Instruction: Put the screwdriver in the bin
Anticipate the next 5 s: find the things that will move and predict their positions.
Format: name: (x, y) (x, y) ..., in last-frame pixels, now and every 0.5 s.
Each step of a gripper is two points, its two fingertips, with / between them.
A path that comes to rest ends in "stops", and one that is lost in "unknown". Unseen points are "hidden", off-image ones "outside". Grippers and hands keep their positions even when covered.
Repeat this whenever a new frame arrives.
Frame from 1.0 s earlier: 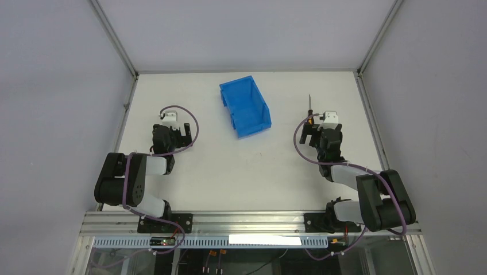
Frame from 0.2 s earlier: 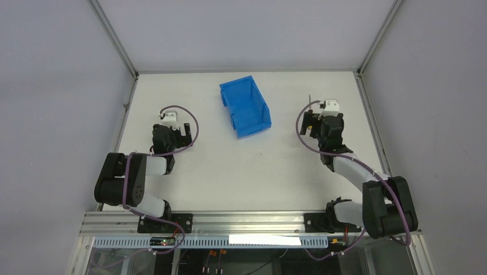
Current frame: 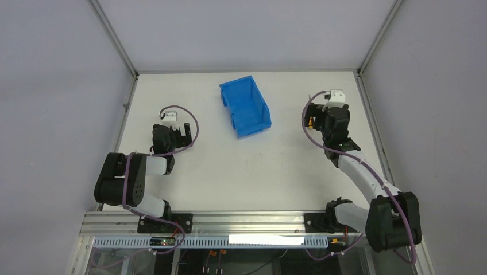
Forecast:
black and yellow screwdriver: (310, 112) (310, 112) (310, 112) (310, 112) (310, 112) (310, 112) (310, 112) (316, 99) (323, 81) (296, 72) (252, 81)
right gripper: (306, 125)/(317, 129) (316, 101)/(329, 105) (321, 85)/(336, 88) (310, 95)/(323, 97) (302, 113)/(312, 114) (301, 121)/(313, 121) (307, 122)/(313, 122) (313, 109)/(320, 110) (319, 93)/(326, 94) (295, 86)/(303, 86) (255, 94)/(262, 92)

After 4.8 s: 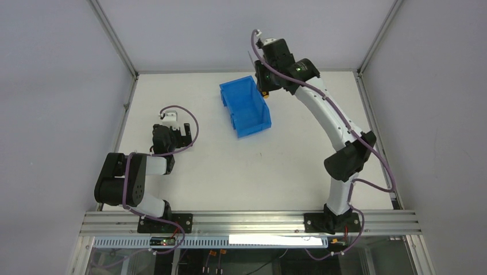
black and yellow screwdriver: (257, 75) (244, 90) (244, 105) (243, 113) stops
right gripper: (259, 90)/(267, 87) (247, 102)/(254, 99) (247, 115)/(253, 113) (246, 123)/(252, 120) (243, 124)/(252, 120) (242, 117)/(252, 113) (239, 102)/(251, 99) (239, 94)/(252, 90) (258, 90)/(271, 87) (297, 81)/(310, 81) (314, 79)/(327, 80)

